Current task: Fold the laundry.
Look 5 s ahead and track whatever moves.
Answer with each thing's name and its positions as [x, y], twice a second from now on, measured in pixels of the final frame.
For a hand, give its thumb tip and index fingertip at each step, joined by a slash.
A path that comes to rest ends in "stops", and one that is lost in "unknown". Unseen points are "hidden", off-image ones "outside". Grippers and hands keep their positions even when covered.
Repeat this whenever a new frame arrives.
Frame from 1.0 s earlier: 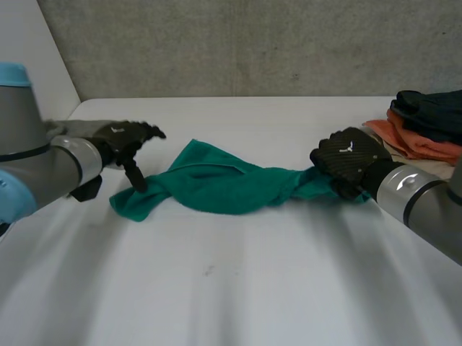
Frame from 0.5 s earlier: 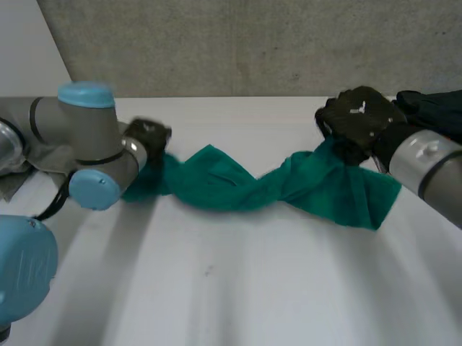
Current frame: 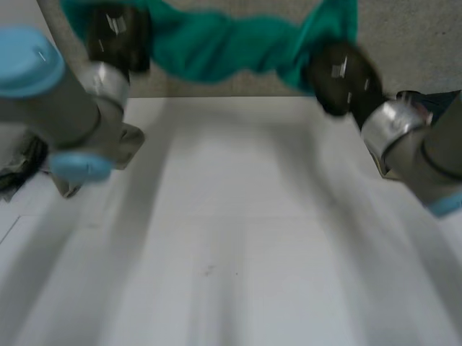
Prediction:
green towel: [217, 40] [234, 193] [230, 189] [218, 169] [199, 147] [211, 109] [250, 167] [255, 202] [253, 210] [260, 180] [251, 160]
left hand: [134, 43]/[141, 25] [154, 205]/[167, 163] [125, 201]/[140, 172] [126, 99]/[132, 87] [129, 21]/[139, 10] [123, 17]/[131, 6] [154, 147]/[162, 129] [136, 192]/[154, 153] [134, 217]/[155, 179] [136, 178]/[149, 159] [126, 156]/[134, 142]
right hand: [317, 89]/[305, 76] [334, 208]/[325, 192] [337, 193]/[326, 178] [346, 166]/[326, 144] [336, 183]/[297, 133] [297, 111]/[280, 89] [305, 165]/[290, 144] [343, 194]/[316, 156] [346, 197]/[314, 160] [337, 141]/[320, 120] [340, 128]/[331, 113]

